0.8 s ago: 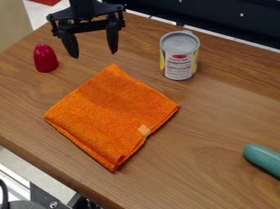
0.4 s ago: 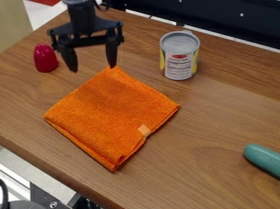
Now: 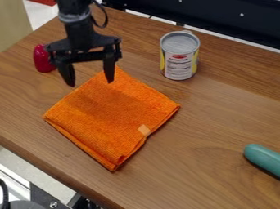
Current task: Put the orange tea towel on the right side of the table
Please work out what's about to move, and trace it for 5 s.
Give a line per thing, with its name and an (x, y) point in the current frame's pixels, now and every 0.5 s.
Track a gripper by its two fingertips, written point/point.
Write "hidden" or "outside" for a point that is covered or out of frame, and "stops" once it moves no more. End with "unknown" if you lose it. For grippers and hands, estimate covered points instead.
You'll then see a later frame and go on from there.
orange tea towel: (111, 115) (111, 115) (111, 115) (111, 115) (111, 115) (117, 115) (136, 118) (154, 121) (166, 121) (177, 120) (171, 124)
black robot gripper: (72, 86)/(110, 82) (93, 93)/(111, 92) (103, 101)/(110, 101) (106, 110)/(112, 110) (107, 114)/(113, 115) (113, 116)/(119, 116) (131, 118)/(137, 118) (149, 120)/(156, 120) (161, 120)/(167, 120) (172, 120)/(179, 120) (163, 123)/(179, 123)

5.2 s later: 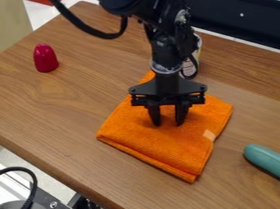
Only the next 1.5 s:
orange tea towel: (168, 127) (162, 125) stops
black robot gripper: (157, 125)/(178, 125) (141, 112)/(181, 110) (120, 102)/(160, 98) (76, 96)/(116, 95)

